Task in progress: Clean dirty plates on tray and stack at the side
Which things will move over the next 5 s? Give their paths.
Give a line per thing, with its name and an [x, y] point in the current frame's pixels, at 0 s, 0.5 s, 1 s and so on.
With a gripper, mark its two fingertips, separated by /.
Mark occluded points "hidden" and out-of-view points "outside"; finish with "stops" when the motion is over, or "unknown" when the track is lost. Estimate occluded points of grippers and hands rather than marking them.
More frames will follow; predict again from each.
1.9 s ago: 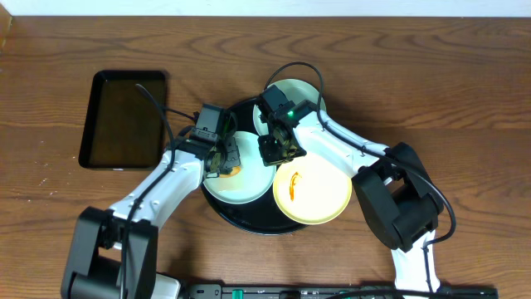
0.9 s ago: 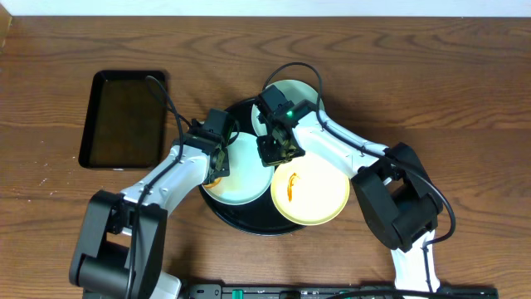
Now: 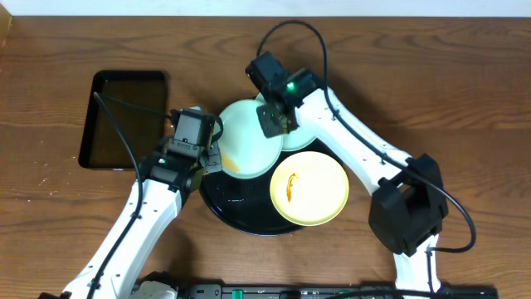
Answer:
pale green plate: [246, 139] [269, 131] [277, 127] [280, 123] [285, 113] [285, 108] [282, 116] [267, 125] [252, 139] [250, 145] [255, 144]
orange sponge: [204, 163] [206, 163] [206, 163] [204, 163] [197, 163] [195, 164] [180, 154] [140, 141] hidden hidden hidden
robot's left gripper: [209, 141]/[211, 141] [210, 141]/[212, 141] [210, 141]/[211, 141] [210, 141]/[211, 141] [200, 143]/[201, 143] [197, 143]/[199, 142] [188, 140]/[189, 139] [130, 116]/[131, 115] [119, 111]/[120, 110] [105, 114]/[106, 113] [108, 115]/[109, 114]
robot's right gripper: [280, 122]/[280, 122] [297, 108]/[297, 108] [288, 103]/[288, 103] [290, 102]/[290, 102] [312, 94]/[312, 94] [308, 90]/[308, 90] [303, 93]/[303, 93] [276, 101]/[276, 101] [254, 119]/[254, 119] [257, 123]/[257, 123] [275, 115]/[275, 115]

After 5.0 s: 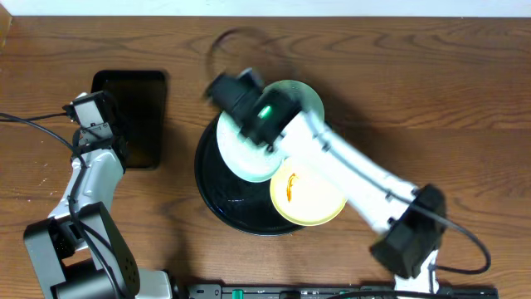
pale green plate: [255, 144] [301, 103] [382, 110] [391, 113] [390, 119] stops
orange sponge: hidden hidden hidden hidden hidden hidden hidden [101, 101] [109, 107] [113, 113] [114, 117]
robot's left gripper: [108, 115]/[109, 114] [108, 116]/[109, 115] [108, 116]/[109, 115] [108, 116]/[110, 115] [109, 102]/[110, 101] [116, 115]/[118, 114] [119, 118]/[120, 117] [103, 95]/[105, 94] [107, 102]/[109, 101] [94, 77]/[96, 76] [109, 105]/[111, 104]
robot's right gripper: [275, 115]/[275, 115] [342, 95]/[342, 95] [423, 112]/[423, 112] [426, 119]/[432, 122] [385, 106]/[402, 115] [283, 131]/[298, 126] [248, 152]/[263, 142] [248, 149]/[262, 139] [253, 146]/[268, 137] [276, 121]/[302, 114] [315, 110]/[338, 112]

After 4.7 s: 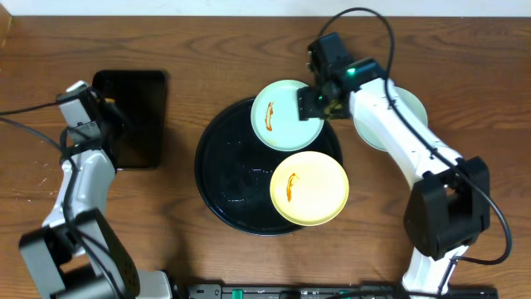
pale green plate: [288, 115] [288, 115] [288, 115] [288, 115] [285, 117] [269, 129] [244, 143] [241, 149] stops
orange sponge: [113, 115] [115, 119] [116, 123] [116, 123] [116, 123] [119, 118] [133, 105] [172, 113] [205, 130] [231, 143] [235, 148]
robot's left gripper: [108, 101]/[109, 100] [110, 106]/[112, 105] [110, 106]/[111, 105] [110, 106]/[111, 105] [110, 106]/[111, 105] [109, 104]/[110, 103] [129, 86]/[130, 86] [162, 93]/[163, 93] [206, 103]/[207, 103] [236, 131]/[237, 130] [238, 133]/[240, 133]
robot's right gripper: [302, 111]/[330, 110] [318, 116]/[334, 119] [314, 103]/[335, 106] [317, 115]/[330, 115] [321, 115]/[322, 115] [303, 119]/[303, 119] [277, 133]/[277, 133] [277, 141]/[277, 141] stops

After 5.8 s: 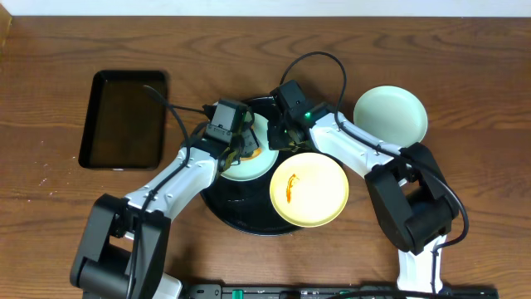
orange sponge: [248, 145] [249, 149] [244, 145] [239, 141] [239, 140] [242, 141] [230, 138] [232, 144] [234, 150] [231, 156] [223, 162]
robot's left gripper: [254, 130]/[255, 130] [254, 135]/[255, 135] [237, 136]/[238, 136] [223, 132]/[224, 132] [251, 124]/[253, 124] [252, 128]/[253, 127] [226, 122]/[227, 122] [213, 130]/[214, 130] [237, 132]/[238, 132] [239, 141]/[240, 141] [226, 148]/[227, 148]

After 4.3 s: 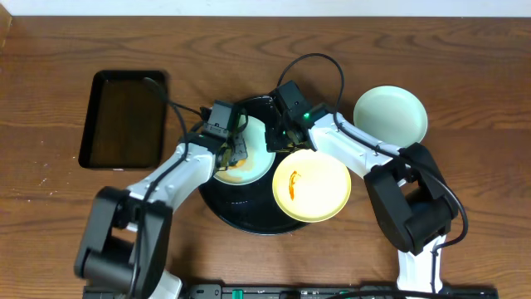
pale green plate: [239, 149] [239, 150] [240, 150] [241, 149] [243, 147] [265, 125] [269, 134] [267, 134] [266, 135] [265, 134] [269, 124]
orange sponge: [235, 154] [227, 160] [219, 157] [211, 148] [204, 146] [210, 154] stops
robot's left gripper: [238, 140]/[240, 139] [234, 147]/[236, 147] [215, 133]/[217, 133] [213, 111]/[215, 111] [208, 119]/[209, 119] [215, 134]/[216, 134] stops
robot's right gripper: [275, 142]/[275, 142] [275, 142]/[275, 142] [275, 143]/[275, 143] [276, 142]/[276, 142] [279, 135]/[279, 135] [297, 106]/[297, 106] [314, 79]/[315, 79] [296, 118]/[316, 113] [294, 126]/[307, 123] [294, 131]/[296, 130] [299, 124]/[299, 124]

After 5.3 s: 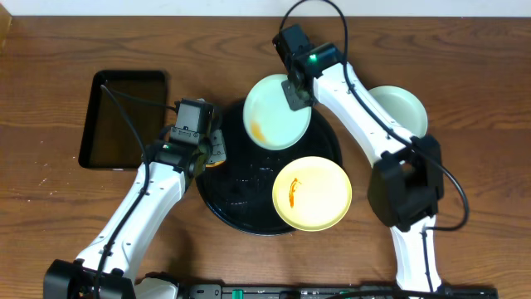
pale green plate: [277, 112] [304, 85] [293, 101] [289, 109] [288, 110] [285, 106] [285, 102] [290, 94] [292, 83] [291, 78] [291, 85]
orange sponge: [211, 153] [211, 148] [219, 136] [184, 119] [133, 103] hidden hidden hidden hidden hidden hidden
robot's left gripper: [217, 133]/[219, 132] [218, 127]/[219, 127] [227, 121]/[229, 121] [189, 94]/[190, 94] [121, 100]/[123, 99] [111, 110]/[112, 109] stops
robot's right gripper: [309, 94]/[309, 94] [336, 65]/[336, 65] [323, 82]/[323, 82] [331, 86]/[331, 86] [321, 88]/[321, 88] [313, 88]/[313, 88] [312, 79]/[312, 79] [319, 72]/[319, 72] [317, 58]/[317, 58] [314, 51]/[314, 51] [311, 58]/[311, 58]

